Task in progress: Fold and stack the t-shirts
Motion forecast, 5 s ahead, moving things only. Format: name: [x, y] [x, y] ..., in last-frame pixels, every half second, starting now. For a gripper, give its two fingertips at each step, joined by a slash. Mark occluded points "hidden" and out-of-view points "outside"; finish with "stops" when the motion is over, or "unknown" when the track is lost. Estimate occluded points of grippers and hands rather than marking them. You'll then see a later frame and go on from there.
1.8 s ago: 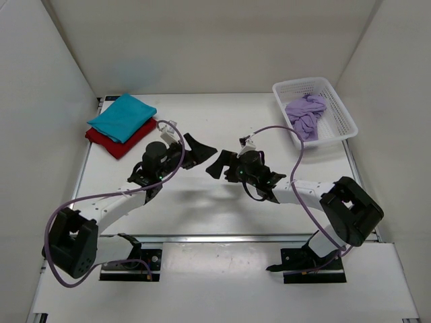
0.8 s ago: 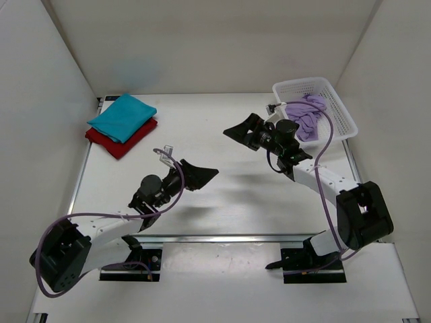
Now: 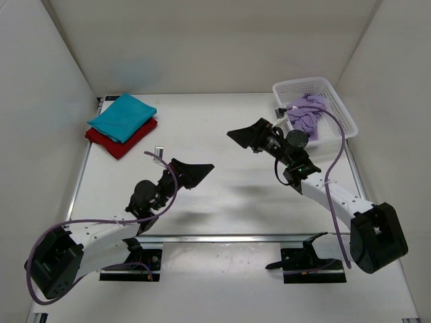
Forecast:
purple t-shirt: [305, 116] [305, 116] [305, 116] [305, 116] [305, 116] [306, 117] [306, 117] [294, 86] [244, 149] [228, 187] [229, 177]
robot's left gripper: [209, 166]/[213, 165] [185, 141]/[195, 141] [197, 144]/[200, 144] [196, 159]/[199, 159] [194, 167]/[200, 167] [197, 168]/[202, 168] [197, 169]/[202, 168] [189, 154]/[195, 153] [173, 158]/[179, 156] [188, 193]/[199, 194] [177, 192]/[188, 192]
robot's right gripper: [228, 131]/[238, 135] [222, 140]/[240, 139] [258, 143]/[261, 144] [310, 113]/[317, 117] [313, 122]/[322, 129] [308, 123]/[317, 131] [312, 111]/[313, 112] [297, 18]/[299, 17] [277, 38]/[278, 37] [249, 115]/[250, 116] [258, 112]/[259, 113]

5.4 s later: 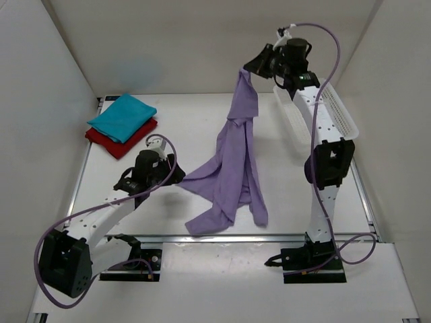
purple t-shirt: [232, 163] [235, 144] [236, 147] [236, 147] [236, 147] [236, 147] [234, 145] [238, 141] [254, 143] [252, 168] [251, 168]
robot's left gripper: [173, 175]/[184, 173] [171, 192]/[181, 189] [161, 190]/[170, 186] [149, 183]/[158, 178] [152, 180]/[160, 175] [151, 177]/[161, 173] [153, 177]/[162, 173] [162, 176]/[171, 173] [185, 185]/[194, 184] [194, 191]/[203, 187] [204, 192]/[211, 187]
robot's right gripper: [245, 66]/[246, 66] [236, 106]/[239, 106] [182, 160]/[191, 154] [183, 157]/[192, 153] [181, 159]/[192, 156] [180, 152]/[186, 151] [184, 151]/[186, 151] [215, 81]/[217, 81] [323, 90]/[325, 90] [291, 135]/[293, 135] [282, 144]/[283, 144]

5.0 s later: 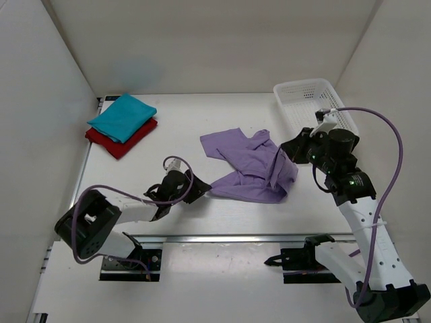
purple t-shirt: [251, 168] [251, 168] [225, 157] [218, 156] [212, 155] [211, 140] [207, 130] [209, 134] [219, 161] [221, 166] [221, 166]
robot's left gripper: [204, 192]/[211, 187] [212, 183]/[212, 183] [169, 114]/[169, 114] [113, 78]/[113, 78] [128, 102]/[128, 102] [139, 64]/[139, 64] [95, 46]/[95, 46] [130, 157]/[130, 157] [137, 177]/[137, 177] [141, 181]/[141, 181] [144, 176]/[144, 176]
robot's right gripper: [282, 144]/[283, 144] [276, 148]/[278, 148] [296, 119]/[298, 119] [300, 55]/[304, 55] [276, 52]/[279, 51] [287, 45]/[289, 46] [305, 30]/[307, 30] [279, 159]/[281, 159] [292, 198]/[294, 198] [282, 200]/[286, 201] [293, 195]/[300, 198]

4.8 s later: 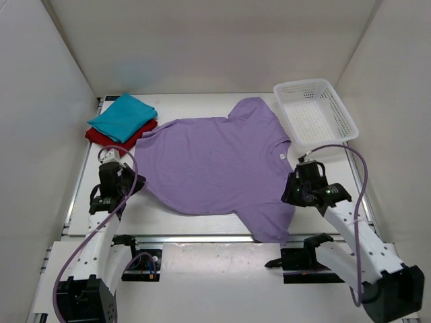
purple t-shirt: [221, 166] [221, 165] [220, 162] [221, 156] [221, 154] [221, 154] [221, 154] [222, 155] [224, 158] [222, 157] [220, 152]
robot's left gripper: [143, 178]/[143, 178] [145, 179]/[145, 179] [142, 176]/[142, 176] [146, 163]/[146, 163] [154, 167]/[154, 167] [157, 170]/[157, 170] [157, 170]/[157, 170] [156, 171]/[156, 171] [150, 173]/[150, 173] [144, 178]/[144, 178] [141, 174]/[141, 174]
robot's right gripper: [283, 199]/[290, 200] [290, 190]/[296, 194] [281, 157]/[282, 159] [280, 181]/[288, 186] [288, 206]/[295, 212] [292, 211]/[296, 216] [291, 213]/[293, 215] [297, 197]/[299, 198] [306, 203]/[308, 204] [294, 178]/[295, 179] [281, 134]/[282, 134]

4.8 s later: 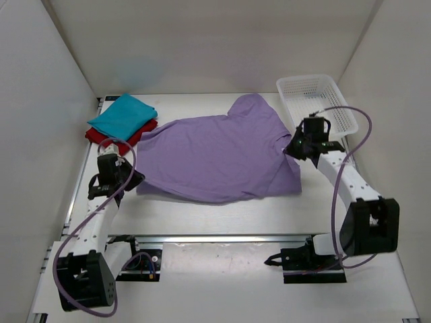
purple t-shirt: [221, 155] [219, 148] [219, 147] [219, 147] [219, 147] [218, 148] [220, 153] [224, 163] [226, 169] stops
robot's left gripper: [143, 175]/[143, 175] [139, 166]/[139, 166] [138, 169]/[140, 167] [142, 176]/[147, 172] [141, 192]/[146, 187] [144, 188]/[144, 188] [142, 193]/[142, 193] [153, 202]/[153, 202] [145, 206]/[155, 196] [158, 195]/[166, 189] [152, 197]/[161, 189]
robot's right gripper: [285, 151]/[286, 151] [276, 121]/[278, 122] [272, 118]/[275, 119] [272, 142]/[274, 142] [293, 170]/[301, 175] [295, 164]/[296, 166] [295, 186]/[296, 187] [297, 189]/[299, 190] [297, 185]/[302, 187] [267, 189]/[272, 191] [259, 185]/[264, 187]

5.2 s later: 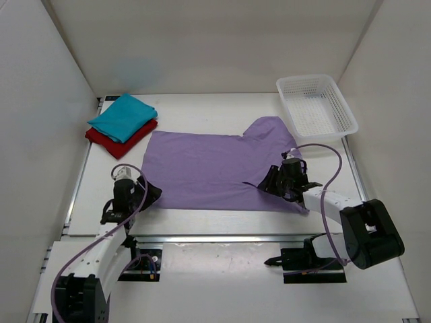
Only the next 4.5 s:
purple t-shirt: [226, 169] [226, 169] [226, 169] [223, 173] [218, 180] stops
robot's left gripper: [150, 197]/[160, 190] [168, 197]/[178, 193] [175, 199]/[185, 195] [190, 193]/[200, 191] [177, 207]/[187, 204] [171, 201]/[181, 198] [174, 199]/[184, 196] [175, 199]/[185, 197] [175, 199]/[185, 196] [172, 194]/[183, 191]
robot's right gripper: [259, 186]/[264, 188] [258, 182]/[260, 182] [243, 152]/[248, 154] [247, 193]/[248, 193] [241, 206]/[243, 206] [260, 129]/[263, 130] [269, 125]/[277, 126] [264, 129]/[267, 129] [265, 122]/[278, 124] [263, 123]/[271, 124]

